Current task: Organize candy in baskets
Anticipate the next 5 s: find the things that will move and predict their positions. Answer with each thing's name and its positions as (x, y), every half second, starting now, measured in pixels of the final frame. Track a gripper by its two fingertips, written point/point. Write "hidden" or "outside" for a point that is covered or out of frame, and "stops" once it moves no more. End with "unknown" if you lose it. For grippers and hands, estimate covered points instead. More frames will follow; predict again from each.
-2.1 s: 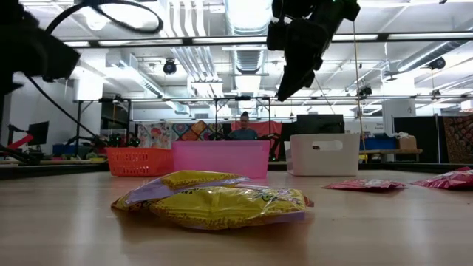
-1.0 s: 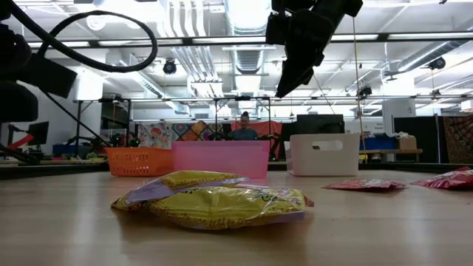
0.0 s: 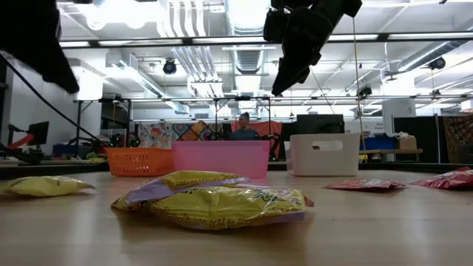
yellow Sour Patch candy packet: (49, 186) (47, 186) (46, 185) (52, 170) (91, 96) (107, 46) (117, 2) (124, 2) (131, 1) (134, 1) (135, 1)
robot's left gripper: (76, 89)/(76, 88) (70, 148)/(64, 147) (57, 171)/(46, 172) (55, 192)/(51, 194) (94, 112)/(94, 112) outside outside outside outside outside outside
robot's right gripper: (275, 89)/(274, 93) (273, 88)/(272, 93) (272, 91)/(272, 96) (272, 91)/(271, 95) (243, 73)/(242, 78) outside outside outside outside outside outside

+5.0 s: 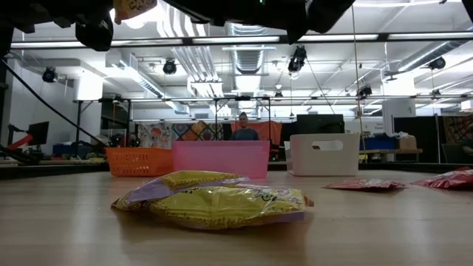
yellow Sour Patch candy packet: (135, 1) (146, 20) (175, 80) hidden hidden hidden hidden hidden hidden hidden hidden
robot's left gripper: outside (145, 11)/(143, 6) (142, 57)/(139, 48) (139, 71)/(140, 63) (137, 64)/(138, 54) (145, 78)/(144, 66) (57, 125)/(57, 115) outside outside outside outside
robot's right gripper: outside (156, 13)/(156, 13) (182, 73)/(182, 73) (223, 129)/(224, 129) (209, 131)/(216, 136) (216, 75)/(222, 86) (265, 71)/(266, 86) (336, 63)/(327, 82) (324, 69)/(317, 84) (307, 68)/(302, 84) (261, 67)/(254, 80)

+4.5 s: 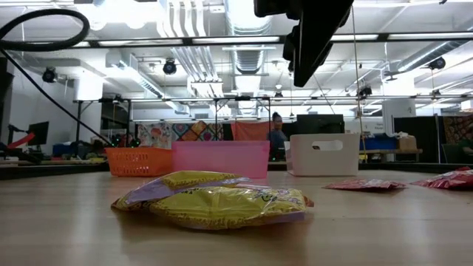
red Skittles packet: hidden hidden hidden (91, 54) (135, 56) (135, 58) (146, 63) (146, 89) (145, 115) (145, 131) hidden
robot's left gripper: outside outside (6, 70)/(6, 70) (94, 39)/(94, 39) (135, 42)/(135, 42) (134, 46)/(134, 46) (141, 50)/(141, 50) (156, 51)/(156, 51) (152, 108)/(152, 108) (146, 122)/(146, 122) (147, 136)/(147, 136)
robot's right gripper: (307, 68)/(302, 84) (261, 67)/(254, 80) (179, 23)/(178, 36) outside/(164, 7) (169, 6)/(170, 23) (175, 20)/(174, 35) (187, 21)/(184, 34) (205, 19)/(201, 36) (221, 15)/(218, 31) (219, 31)/(216, 45) (218, 34)/(215, 48)

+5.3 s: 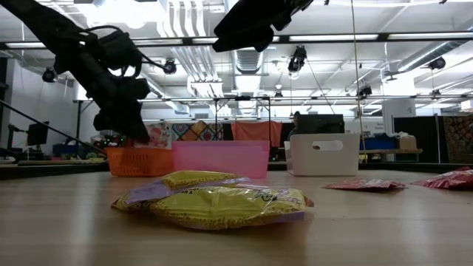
robot's left gripper: (144, 143)/(146, 141) (143, 124)/(146, 122) (159, 95)/(161, 91) (162, 79)/(162, 73) (151, 44)/(145, 35) (149, 41)/(143, 32) (139, 50)/(131, 41) (116, 28)/(105, 18) (110, 35)/(99, 24) (117, 51)/(108, 42) (118, 53)/(109, 43)
robot's right gripper: (217, 36)/(216, 49) (217, 37)/(216, 50) (226, 73)/(235, 84) (288, 99)/(300, 110) (273, 81)/(282, 91) (261, 76)/(269, 85) (297, 95)/(303, 100) (260, 75)/(264, 83) (251, 74)/(253, 84) (298, 83)/(307, 101) (436, 115)/(450, 115)

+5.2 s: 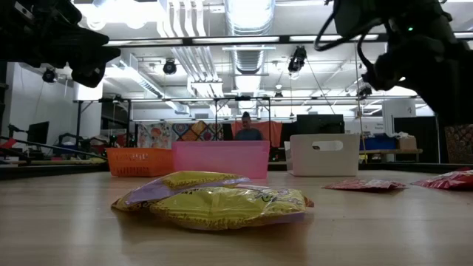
small pinkish-red candy packet: hidden hidden hidden hidden hidden (302, 63) (306, 91) (308, 122) (308, 130) hidden hidden
robot's right gripper: (459, 124)/outside outside outside outside outside (327, 43)/(328, 44) (308, 96)/(308, 96) (309, 126)/(309, 126) (310, 130)/(310, 130) (311, 131)/(311, 130) (307, 131)/(307, 129)

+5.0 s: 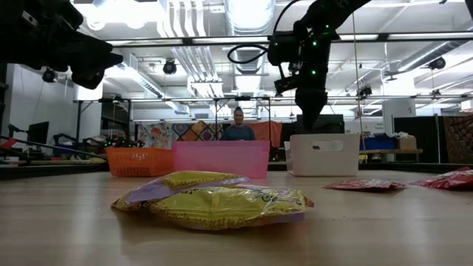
red candy packet: hidden hidden hidden hidden hidden hidden hidden hidden hidden (60, 70) (136, 58)
robot's left gripper: (120, 60)/(112, 52) (120, 59)/(113, 50) (122, 59)/(115, 49) (124, 66)/(118, 53) (107, 81)/(101, 63) outside outside outside outside (70, 69)/(70, 69) (129, 66)/(129, 66)
robot's right gripper: (307, 131)/(307, 129) (283, 113)/(284, 113) (291, 75)/(293, 80) (331, 68)/(332, 78) (372, 104)/(369, 110) (372, 124)/(369, 130) (360, 114)/(357, 121) (347, 107)/(344, 115) (282, 70)/(278, 83) (216, 15)/(220, 28) (213, 11)/(220, 16)

